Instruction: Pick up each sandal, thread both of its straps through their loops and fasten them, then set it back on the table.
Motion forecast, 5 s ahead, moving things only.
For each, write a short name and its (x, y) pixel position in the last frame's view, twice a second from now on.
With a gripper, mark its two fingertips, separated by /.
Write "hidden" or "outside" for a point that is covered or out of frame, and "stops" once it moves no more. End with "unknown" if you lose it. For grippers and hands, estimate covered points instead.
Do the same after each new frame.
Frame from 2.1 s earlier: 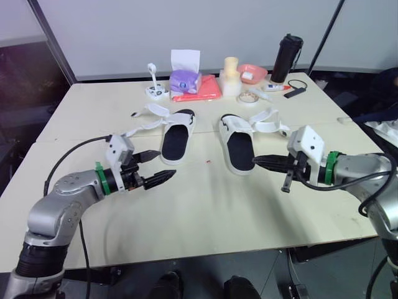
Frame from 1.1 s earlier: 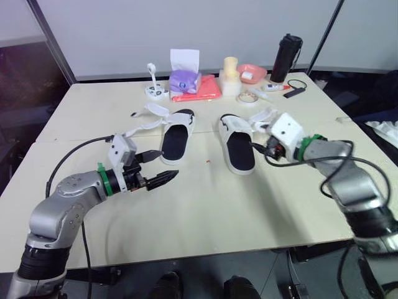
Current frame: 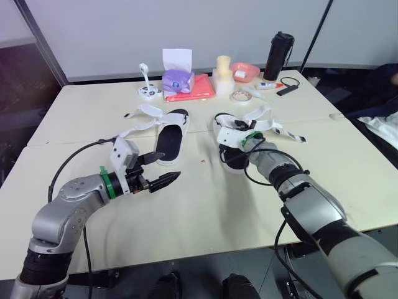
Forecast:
white sandal with black insole: (236, 139) (230, 140) (225, 181) (221, 187) (219, 191) (219, 192) (222, 192) (225, 192) stops
left gripper: (165, 154)/(181, 173) (165, 153)/(180, 172) (172, 148)/(186, 167) (173, 149)/(188, 168) (176, 151)/(189, 171) (175, 169)/(183, 189) (179, 191)/(181, 195) (196, 195)/(197, 197) (199, 195)/(200, 198) stops
right gripper: (235, 128)/(235, 122) (226, 128)/(224, 123) (216, 178)/(213, 174) (213, 186)/(210, 184) (212, 187)/(206, 183) (243, 188)/(236, 166) (252, 181)/(260, 152) (243, 171)/(255, 149) (226, 163)/(225, 155) (209, 146)/(203, 139) (204, 132)/(200, 127)

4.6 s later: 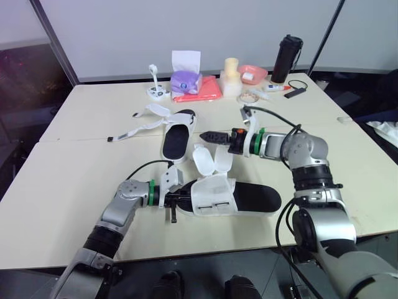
white sandal with black insole: (226, 192) (226, 191) (226, 191) (227, 192) (228, 194) (230, 196) (233, 196) stops
left gripper: (200, 196)/(200, 199) (201, 196)/(201, 199) (202, 196)/(202, 199) (203, 196)/(203, 199) (203, 196)/(204, 199) (204, 197)/(205, 200) (206, 199)/(206, 202) (206, 201)/(207, 204) stops
right gripper: (205, 142)/(200, 135) (204, 130)/(201, 125) (204, 138)/(202, 136) (208, 208)/(207, 216) (222, 207)/(225, 243) (242, 224)/(244, 260) (231, 224)/(221, 246) (220, 235)/(218, 237) (222, 177)/(220, 178) (222, 186)/(220, 187) (224, 191)/(222, 192)

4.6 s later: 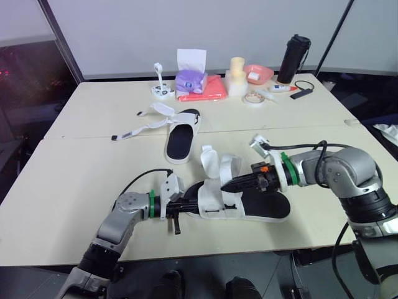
white sandal with black insole: (234, 194) (234, 197) (237, 203) (241, 210) (241, 211) (241, 211) (241, 211) (242, 211) (240, 202) (236, 191) (237, 190)
left gripper: (207, 203)/(208, 206) (208, 203)/(209, 206) (209, 203)/(210, 206) (210, 203)/(211, 206) (211, 202)/(211, 205) (211, 202)/(212, 205) (212, 202)/(212, 205) (212, 202)/(213, 205) (213, 202)/(214, 205) stops
right gripper: (222, 188)/(220, 189) (224, 192)/(223, 193) (224, 199)/(223, 200) (223, 207)/(222, 208) (234, 214)/(231, 225) (247, 221)/(243, 244) (249, 229)/(245, 260) (236, 236)/(231, 268) (233, 225)/(227, 251) (234, 215)/(228, 229) (235, 221)/(233, 223)

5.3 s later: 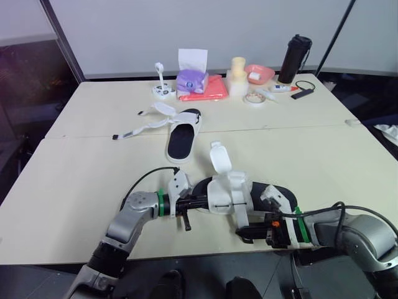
white sandal with black insole: (240, 193) (241, 193) (241, 194) (241, 192) (240, 184) (239, 180) (235, 170) (231, 166) (230, 165) (230, 164) (229, 168)
left gripper: (216, 200)/(216, 203) (216, 200)/(217, 203) (216, 199)/(217, 202) (217, 199)/(218, 202) (218, 198)/(219, 201) (218, 198)/(219, 200) (219, 197)/(220, 200) (219, 197)/(220, 199) (216, 195)/(217, 198) (214, 194)/(215, 197) (210, 192)/(212, 194)
right gripper: (238, 231)/(236, 233) (237, 246)/(235, 248) (237, 260)/(235, 262) (237, 229)/(235, 230) (231, 199)/(229, 199) (226, 178)/(224, 177) (226, 157)/(224, 156) (224, 154)/(221, 154) (232, 154)/(226, 158) (239, 153)/(231, 162) (240, 161)/(233, 174)

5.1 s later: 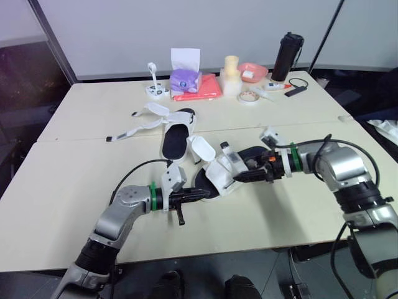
white sandal with black insole: (229, 170) (231, 181) (231, 181) (232, 185) (234, 189) stops
left gripper: (210, 191)/(211, 194) (204, 185)/(205, 188) (206, 183)/(206, 186) (207, 188)/(208, 191) (209, 193)/(209, 196) (210, 195)/(211, 198) stops
right gripper: (239, 164)/(233, 178) (234, 184)/(230, 201) (233, 184)/(226, 201) (233, 189)/(226, 206) (234, 194)/(225, 211) (241, 189)/(244, 187) (237, 173)/(239, 170) (229, 165)/(226, 169) (224, 165)/(222, 165) (220, 152)/(218, 152) (223, 149)/(221, 149)

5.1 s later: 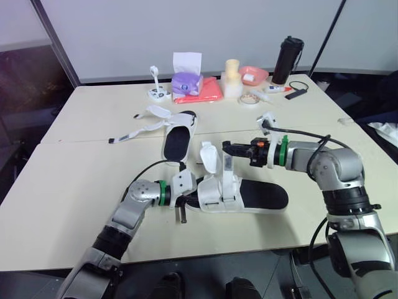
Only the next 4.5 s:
right gripper: (224, 149)/(222, 149) (226, 159)/(225, 160) (225, 168)/(223, 171) (239, 158)/(229, 168) (233, 151)/(227, 153) (211, 155)/(207, 154) (190, 154)/(187, 152) (187, 139)/(184, 138) (195, 146)/(191, 143) (210, 149)/(205, 146)

